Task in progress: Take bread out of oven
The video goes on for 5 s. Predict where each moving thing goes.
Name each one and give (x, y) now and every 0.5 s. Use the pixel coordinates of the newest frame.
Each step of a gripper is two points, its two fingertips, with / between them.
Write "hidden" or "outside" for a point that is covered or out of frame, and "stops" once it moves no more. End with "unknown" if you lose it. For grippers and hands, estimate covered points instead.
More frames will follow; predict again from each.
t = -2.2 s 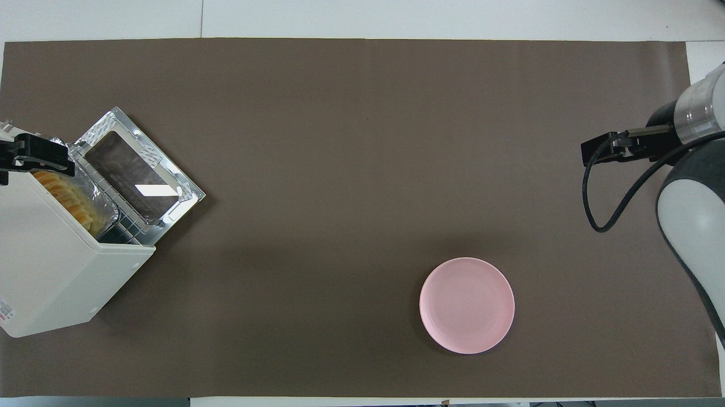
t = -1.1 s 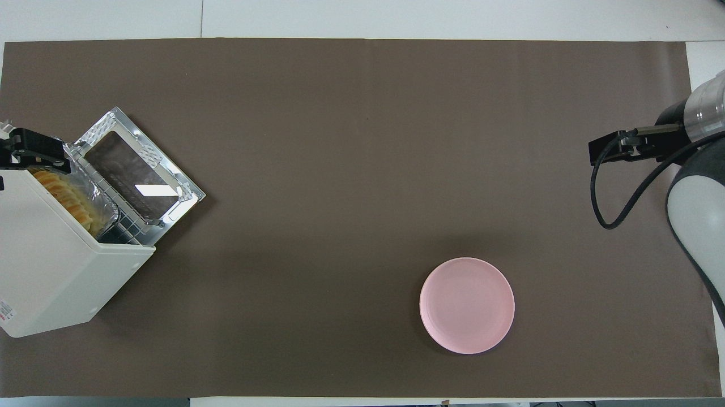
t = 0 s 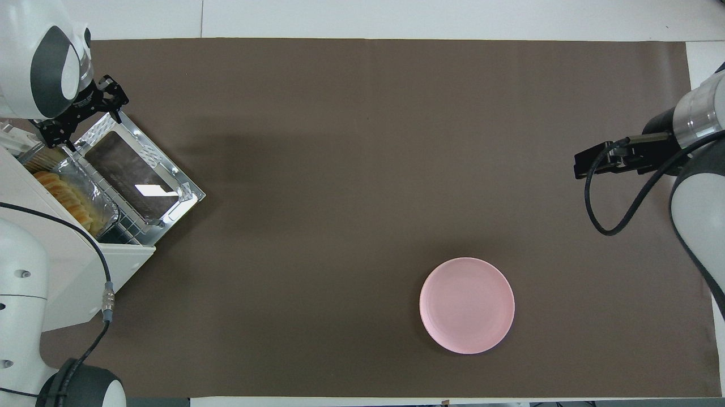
aluminium foil tray: (67, 191) (67, 191) (67, 191) (67, 191) (67, 191) (67, 191) (73, 187) (110, 165) (231, 155) (306, 176) (323, 191)
golden ridged bread roll: (66, 199) (66, 199) (66, 199) (66, 199) (66, 199) (66, 199) (70, 197) (104, 168) (225, 148) (299, 168) (317, 185)
robot's left gripper: (112, 120)/(70, 146) (115, 136)/(75, 163) (120, 146)/(84, 173) (118, 145)/(81, 172) (118, 153)/(78, 179) (120, 163)/(79, 187) (117, 176)/(95, 190) (121, 149)/(121, 149) (270, 139)/(269, 139) (346, 175)/(345, 175) (351, 193)/(351, 193)

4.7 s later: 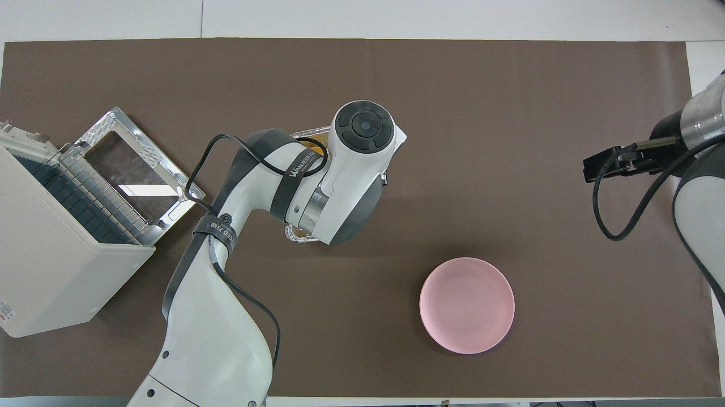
aluminium foil tray: (321, 185) (324, 193) (323, 194) (323, 194) (323, 194) (323, 194) (325, 193) (354, 185) (439, 169) (455, 174) (455, 175)
golden ridged bread roll: (314, 177) (317, 188) (316, 192) (316, 192) (316, 192) (316, 192) (318, 191) (346, 183) (428, 169) (441, 172) (441, 173)
robot's left gripper: (350, 187)/(349, 187) (353, 192)/(349, 192) (345, 166)/(304, 171) (192, 121)/(139, 141) (74, 164)/(11, 184) (27, 201)/outside (6, 201)/outside outside (17, 210)/outside (16, 199)/outside (40, 204)/outside
robot's right gripper: (647, 167)/(589, 175) (645, 173)/(586, 181) (632, 168)/(574, 177) (483, 166)/(432, 173) (385, 192)/(341, 186) (374, 200)/(336, 191) (364, 206)/(348, 201) (370, 192)/(369, 192) (472, 170)/(471, 169) (481, 182)/(473, 181) (490, 159)/(450, 156)

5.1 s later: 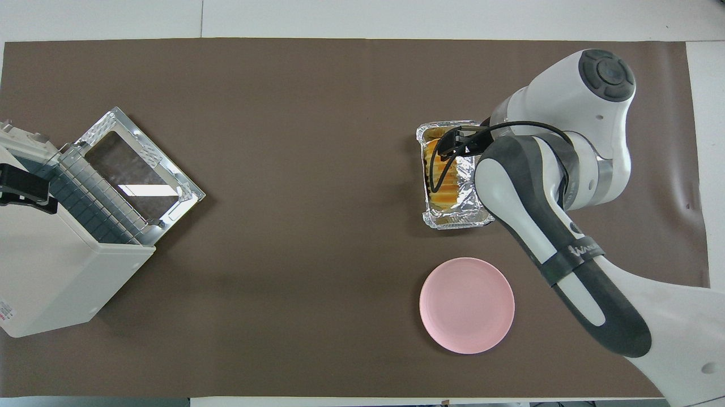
golden ridged bread roll: (441, 173) (441, 173) (441, 173) (456, 169) (474, 174) (495, 240) (475, 298) (465, 301) stops
robot's left gripper: (50, 207)/outside (69, 211)/(7, 220) (62, 212)/outside stops
robot's right gripper: (482, 160)/(441, 156) (469, 164)/(431, 160) (458, 170)/(432, 167) (459, 163)/(455, 163) (475, 163)/(473, 163) (498, 233)/(496, 233) (478, 294)/(476, 295) (463, 300)/(461, 300) (475, 292)/(455, 291) (530, 237)/(480, 235) (603, 176)/(546, 182)

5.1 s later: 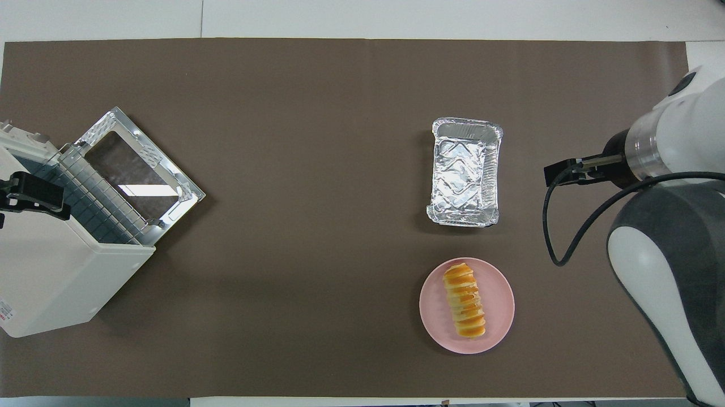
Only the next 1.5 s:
robot's right gripper: (611, 173)/(553, 180) (638, 169)/(579, 172) (667, 170)/(606, 170) (677, 167)/(616, 167)

